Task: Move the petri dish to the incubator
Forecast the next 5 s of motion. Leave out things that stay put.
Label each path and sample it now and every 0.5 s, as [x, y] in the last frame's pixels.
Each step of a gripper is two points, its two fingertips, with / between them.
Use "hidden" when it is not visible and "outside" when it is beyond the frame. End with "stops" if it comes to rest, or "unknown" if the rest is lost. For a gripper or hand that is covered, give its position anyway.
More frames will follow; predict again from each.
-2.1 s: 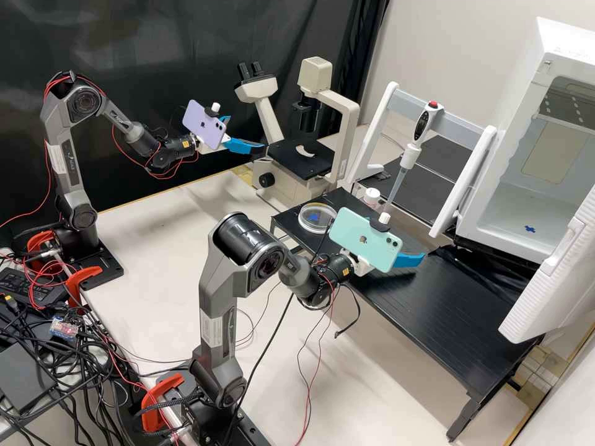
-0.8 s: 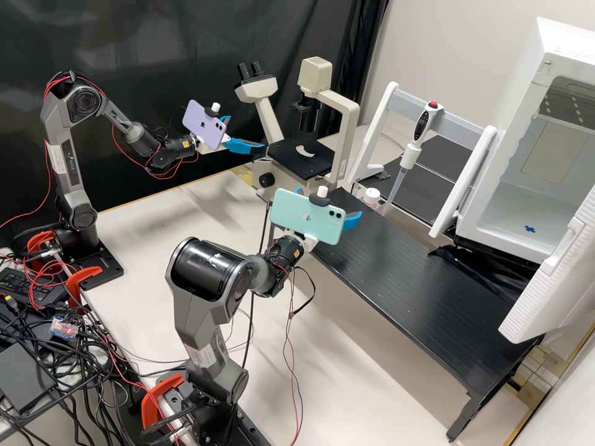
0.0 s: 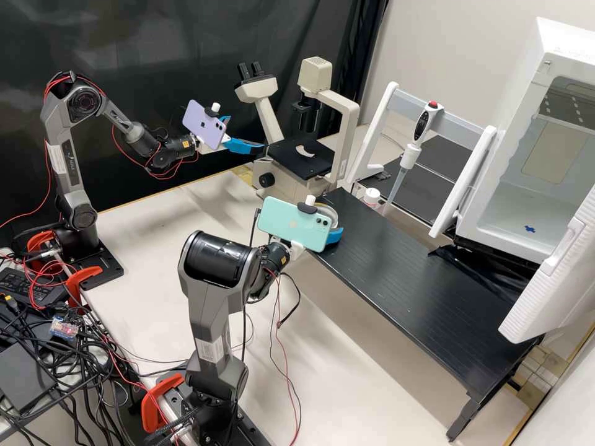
clear petri dish: [317, 217] [319, 217] [319, 217] [319, 217] [319, 217] [319, 217] [317, 217] [318, 216] [360, 230] [422, 242] [484, 253]
robot's right gripper: [343, 230]/[292, 207] [331, 230]/[305, 217] [342, 237]/[292, 213] [344, 234]/[293, 213] [333, 230]/[307, 218] [333, 230]/[307, 218] [331, 231]/[305, 219] [333, 231]/[307, 219] [376, 236]/[349, 222] [444, 265]/[418, 243] [505, 272]/[477, 247]

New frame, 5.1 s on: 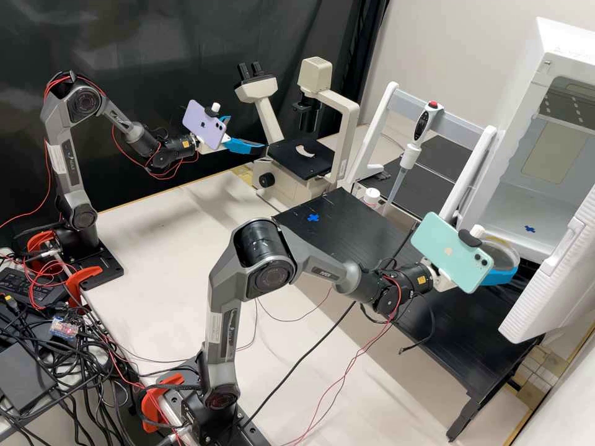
clear petri dish: [496, 256] [517, 247] [523, 238] [526, 233] [531, 233] stops
robot's right gripper: [512, 270]/[484, 245] [535, 259]/[507, 235] [545, 250]/[517, 228] [544, 246]/[517, 225] [555, 250]/[529, 229] [551, 245]/[525, 224] [545, 240]/[519, 220] [546, 240]/[520, 220] [554, 252]/[505, 213] [552, 253]/[502, 215] [539, 255]/[488, 216]

